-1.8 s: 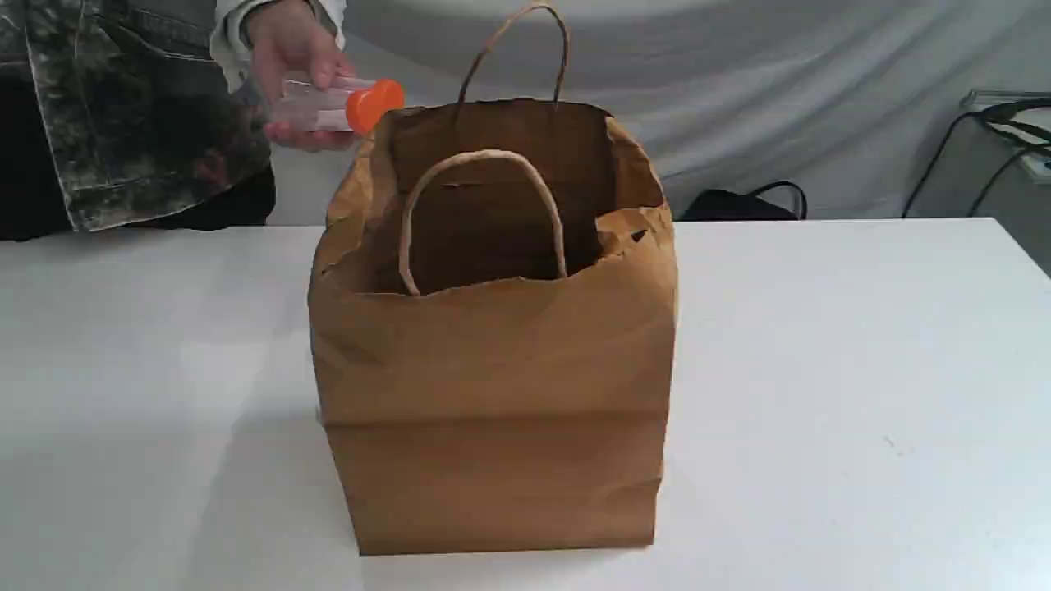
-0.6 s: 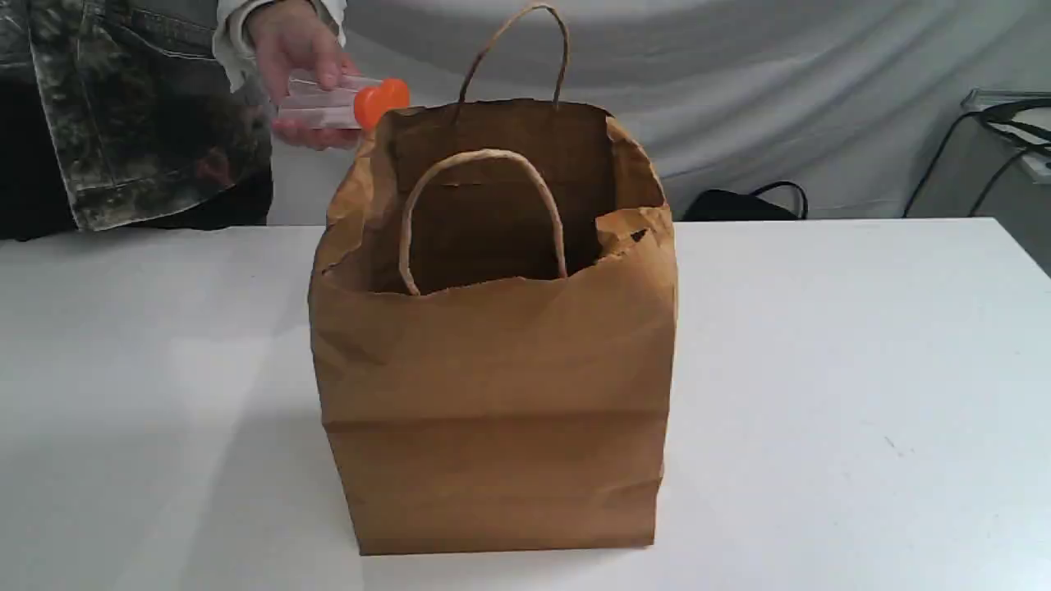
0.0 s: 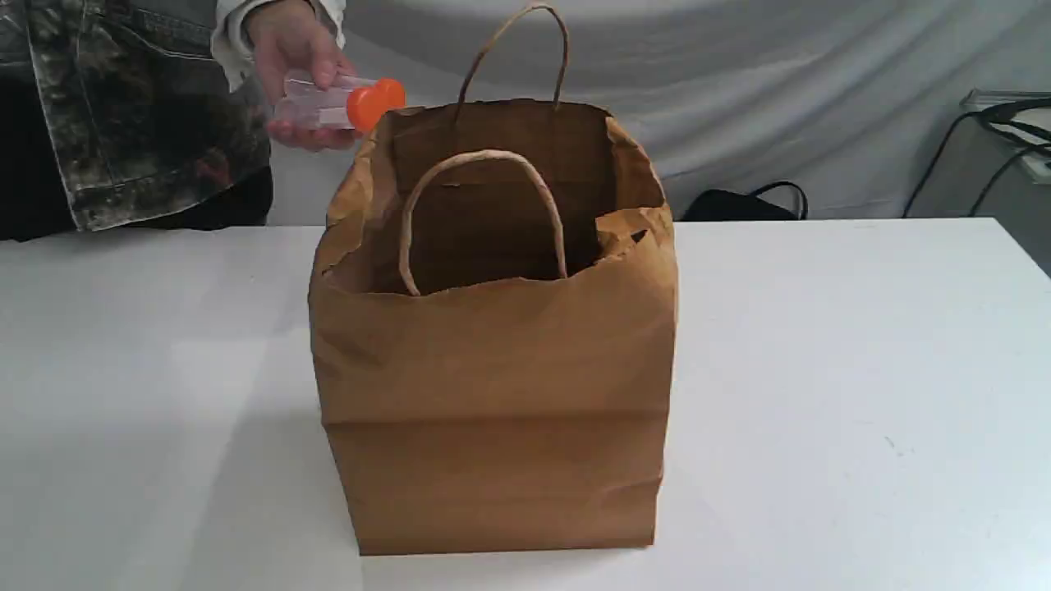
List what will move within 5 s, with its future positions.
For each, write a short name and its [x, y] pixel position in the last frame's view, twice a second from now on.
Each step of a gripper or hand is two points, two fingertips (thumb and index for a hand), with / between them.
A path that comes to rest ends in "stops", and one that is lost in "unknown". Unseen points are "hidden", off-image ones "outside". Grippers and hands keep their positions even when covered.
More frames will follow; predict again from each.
left gripper: outside outside outside outside outside outside outside [396, 39]/[404, 25] [403, 96]/[423, 84] [406, 149]/[443, 140] [410, 203]/[464, 196]

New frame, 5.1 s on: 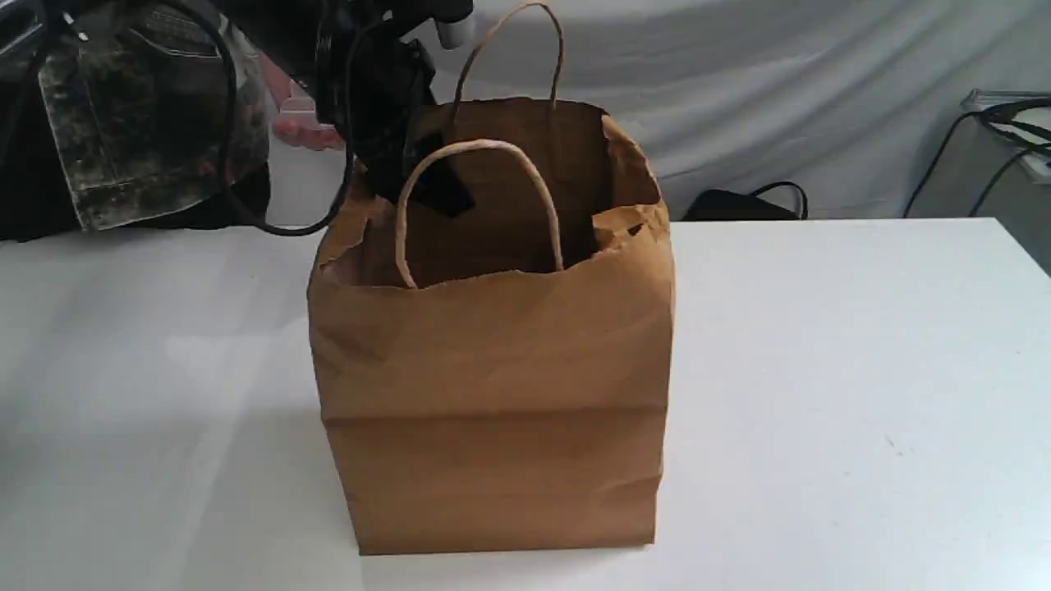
brown paper bag: [493, 323] [492, 323] [491, 323] [491, 323] [493, 323] [494, 322] [510, 321] [536, 311] [546, 305] [510, 308] [463, 285]
clear bottle with orange cap: [340, 107] [342, 107] [343, 107] [341, 107] [338, 107] [336, 107] [336, 105] [416, 43] hidden hidden hidden
left gripper: [411, 213]/[468, 207] [431, 195]/[463, 186] [444, 184]/[460, 175] [445, 183]/[462, 174] [447, 181]/[462, 172] [448, 178]/[463, 169] [414, 160]/[428, 151] [378, 182]/[390, 172] [370, 205]/[381, 194] [364, 183]/[376, 172] [380, 145]/[393, 136]
right gripper: outside outside outside outside outside [483, 263]/[483, 231] [489, 107]/[492, 93] outside outside outside [455, 78]/[455, 64]
human hand: [328, 90]/[342, 143] [329, 90]/[343, 143] [330, 90]/[343, 143] [329, 90]/[342, 143] [328, 90]/[342, 143] [326, 90]/[343, 143] [323, 90]/[339, 141] outside [479, 23]/[509, 33] outside outside

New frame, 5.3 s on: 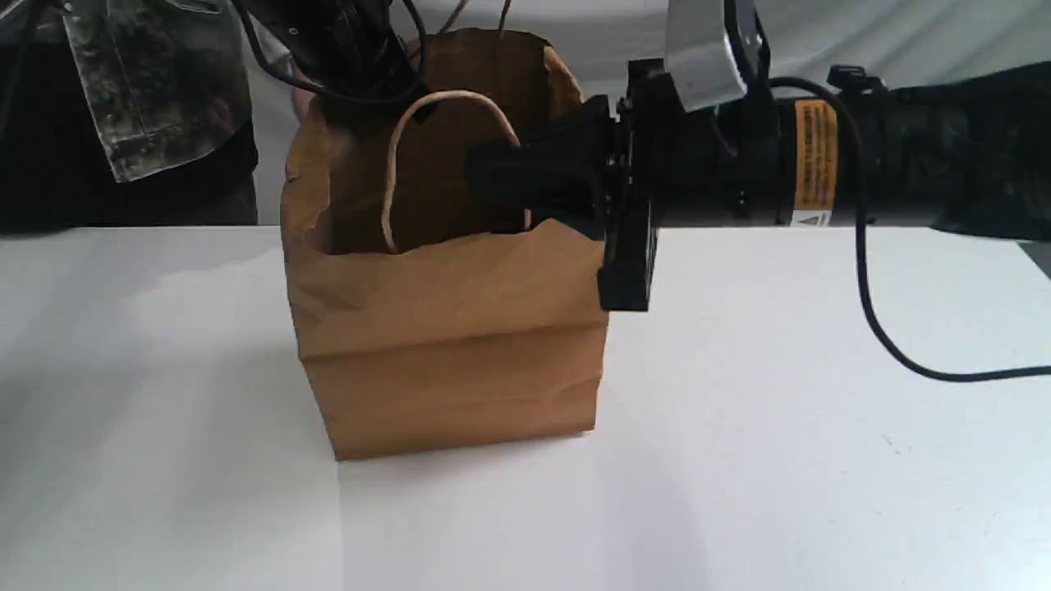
left gripper: [414, 122]/[427, 113] [419, 120]/[432, 108] [388, 128]/[427, 108] [347, 69]/[371, 53] [305, 11]/[317, 5] outside outside outside outside outside outside
right gripper: [468, 181]/[468, 159] [475, 140]/[475, 118] [448, 161]/[511, 41] [447, 156]/[509, 26] [530, 82]/[588, 0] [599, 85]/[645, 0] outside outside outside outside outside
human hand: [302, 118]/[319, 131] [256, 131]/[264, 153] [235, 118]/[241, 135] [220, 122]/[228, 144] [225, 125]/[230, 146] [228, 125]/[231, 147] stops

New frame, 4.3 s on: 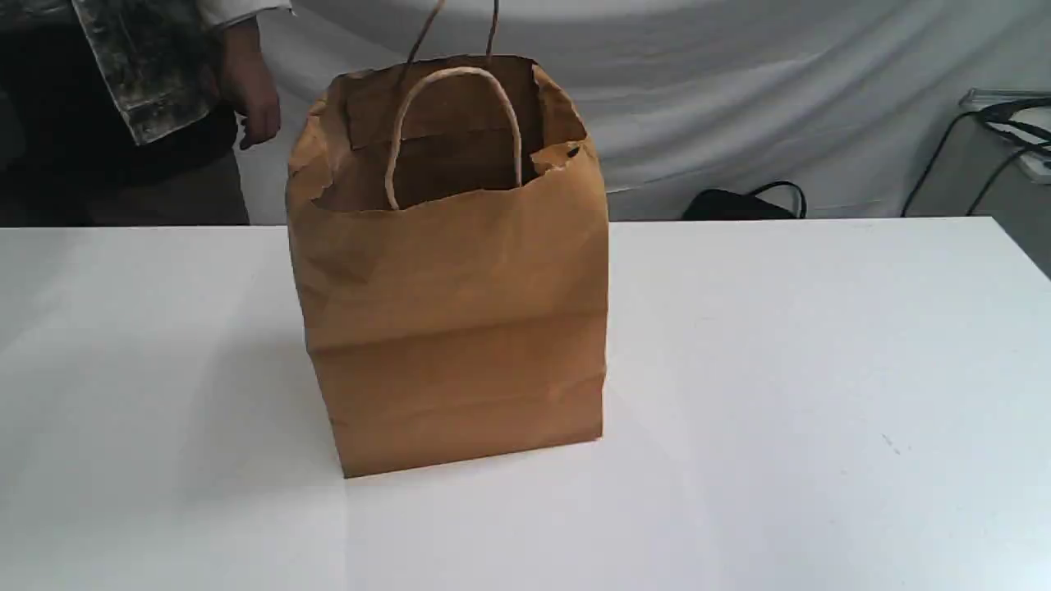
left gripper: outside outside [138, 557]/[31, 410] [138, 556]/[32, 411] [126, 539]/[55, 442] [105, 520]/[96, 500] [106, 539]/[100, 523] [99, 571]/[94, 563] outside outside outside

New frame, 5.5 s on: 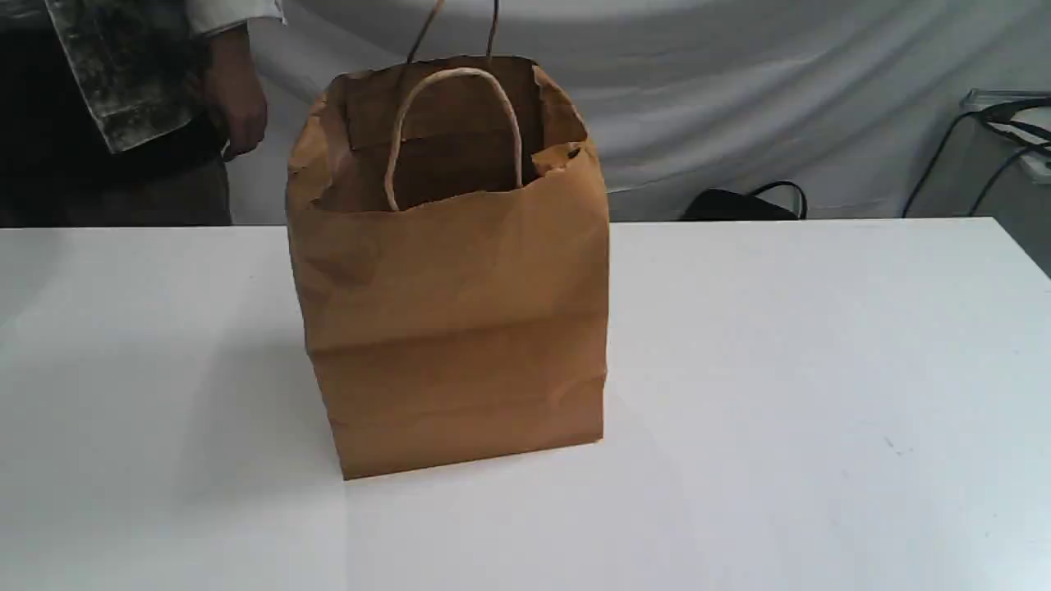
human hand: [223, 135]/[225, 159] [225, 135]/[227, 160] [225, 135]/[228, 161] [224, 135]/[227, 160] [223, 133]/[227, 158] [227, 131]/[228, 154] [236, 110]/[241, 133] [250, 72]/[255, 94] [256, 77]/[261, 98] [263, 82]/[267, 103] [268, 85]/[273, 107]

